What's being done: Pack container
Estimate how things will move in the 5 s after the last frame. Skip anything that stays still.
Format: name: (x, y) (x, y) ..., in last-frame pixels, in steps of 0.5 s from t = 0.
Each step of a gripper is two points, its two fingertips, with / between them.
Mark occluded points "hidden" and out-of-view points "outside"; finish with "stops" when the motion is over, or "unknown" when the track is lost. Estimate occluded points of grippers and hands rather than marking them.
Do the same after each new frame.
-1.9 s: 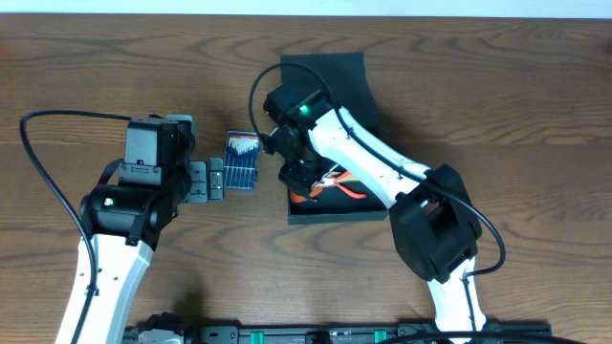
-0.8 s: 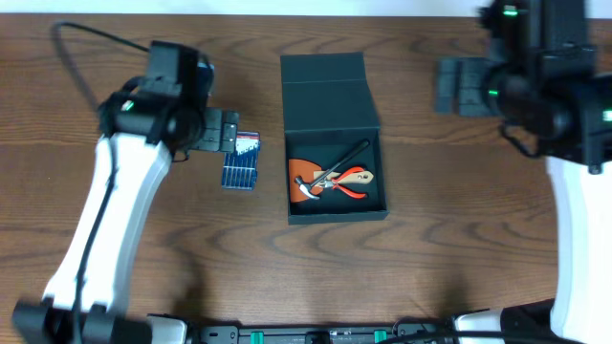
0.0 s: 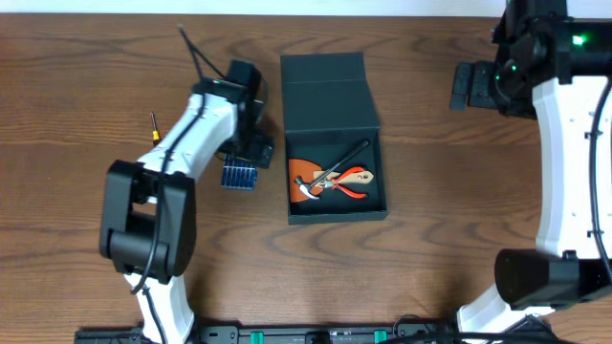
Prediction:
blue precision screwdriver set: (241, 161) (241, 161) (241, 161) (241, 161) (239, 161) (236, 161) (235, 160) (233, 146) (314, 158) (341, 172) (338, 181)
robot's left gripper: (222, 150)/(262, 163) (225, 148)/(265, 159) (222, 154)/(262, 162) (218, 153)/(258, 159) (218, 155)/(258, 160) (222, 160)/(252, 164) (223, 160)/(250, 163) (216, 137)/(246, 142) (311, 131)/(327, 163) (339, 149)/(344, 179) (334, 163)/(338, 192)
robot's right gripper: (457, 99)/(515, 107) (455, 102)/(513, 110) (455, 103)/(513, 111) (455, 103)/(513, 111) (455, 104)/(513, 111) (455, 104)/(513, 111) (455, 105)/(513, 112) (455, 106)/(513, 112) (455, 109)/(513, 115) stops

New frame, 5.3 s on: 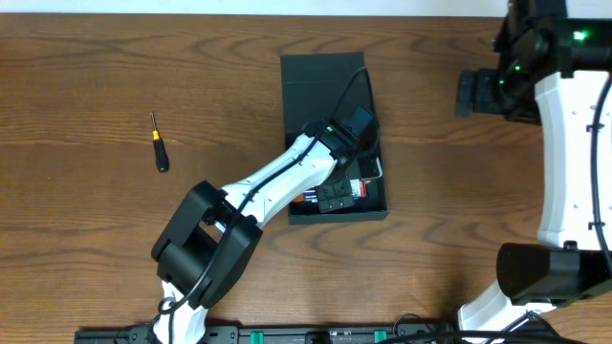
robot's left gripper: (326, 159)/(335, 201) (239, 113)/(275, 153) (98, 109)/(153, 108) (129, 143)/(173, 137) (138, 153)/(180, 147) (143, 150)/(179, 144) (150, 148)/(177, 143) (147, 151)/(174, 146) (149, 152)/(169, 149) (154, 154)/(165, 152) (160, 157)/(163, 156)
robot's right gripper: (467, 109)/(525, 117) (536, 114)/(590, 141) (534, 118)/(588, 146) (533, 120)/(587, 148) (532, 123)/(586, 150) stops

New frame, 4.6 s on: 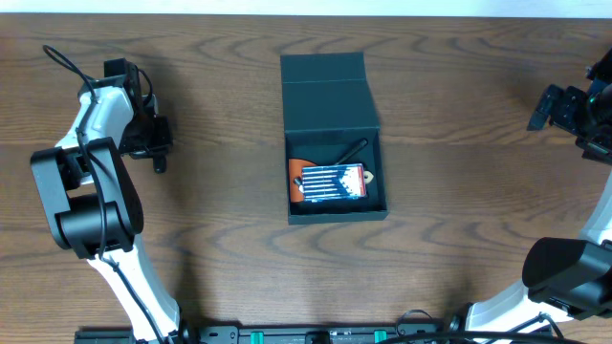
black and yellow screwdriver: (158, 145) (165, 143) (223, 120) hidden (330, 178) (330, 194) (334, 207) stops
robot's left gripper: (154, 154)/(164, 152) (161, 157)/(165, 156) (199, 116)/(202, 117) (314, 151)/(314, 154) (319, 177)/(320, 180) (322, 175)/(323, 194) (312, 163)/(321, 198) (240, 122)/(249, 129) (246, 99)/(246, 99) (265, 109)/(266, 109) (273, 108)/(273, 108)
robot's right gripper: (531, 127)/(585, 154) (531, 127)/(585, 154) (531, 127)/(585, 154) (530, 127)/(584, 154) (530, 127)/(584, 154) (530, 127)/(584, 154) (531, 127)/(583, 152) (472, 105)/(472, 105) (400, 91)/(400, 91) (385, 109)/(385, 109) (381, 111)/(381, 111)

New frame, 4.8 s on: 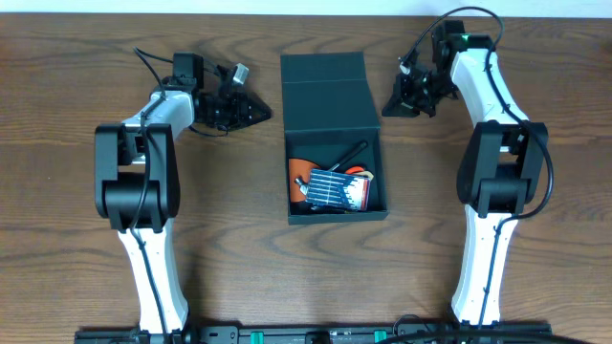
dark box with hinged lid: (333, 140) (333, 140) (333, 140) (334, 139) (334, 138) (335, 136) (334, 126) (335, 119) (338, 140) (337, 176) (337, 176)
robot's left gripper: (268, 114)/(269, 114) (282, 104)/(282, 104) (282, 105)/(282, 105) (282, 113)/(282, 113) (287, 102)/(288, 102) (288, 102)/(288, 102) (294, 96)/(294, 96) (296, 87)/(296, 87) (284, 112)/(284, 112) (237, 155)/(238, 155) (170, 155)/(173, 155)
robot's right gripper: (384, 113)/(384, 113) (377, 108)/(377, 108) (378, 108)/(378, 108) (373, 117)/(373, 117) (366, 114)/(366, 114) (370, 120)/(370, 120) (374, 111)/(374, 111) (378, 95)/(378, 95) (387, 92)/(387, 92) (451, 65)/(453, 66) (448, 67)/(456, 68)

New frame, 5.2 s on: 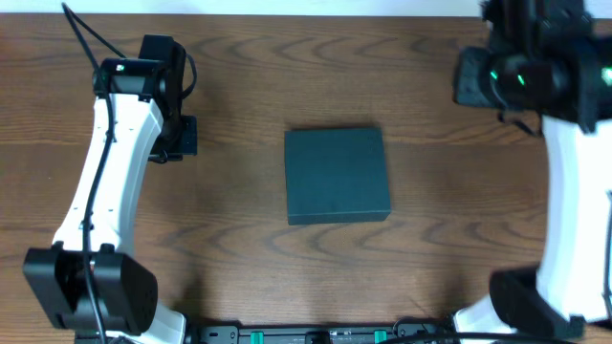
robot's left gripper: (167, 155)/(170, 155) (161, 152)/(162, 152) (162, 152)/(164, 152) (163, 151)/(164, 151) (137, 138)/(181, 138) (133, 189)/(184, 191) (122, 228)/(184, 231) stops
robot's right gripper: (465, 83)/(475, 84) (445, 137)/(451, 138) (367, 166)/(367, 166) (362, 171)/(362, 171) (434, 140)/(464, 145) (451, 155)/(486, 165) (436, 207)/(488, 219) (436, 209)/(488, 221) (435, 205)/(487, 216) (426, 186)/(476, 192) (426, 196)/(478, 193)

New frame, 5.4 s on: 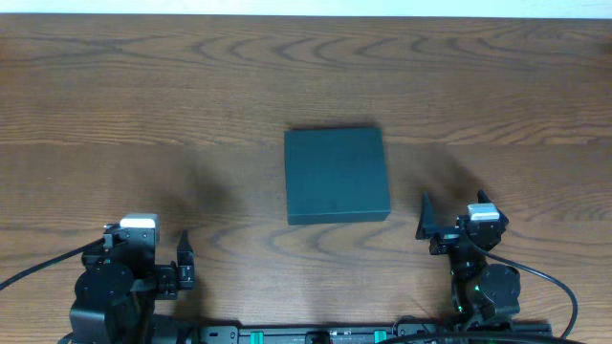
robot's left gripper: (123, 229)/(184, 233) (123, 229)/(184, 233) (123, 229)/(184, 233) (131, 208)/(192, 213) (143, 172)/(200, 175) (153, 191)/(206, 196) (156, 193)/(209, 196) (159, 193)/(211, 196) stops

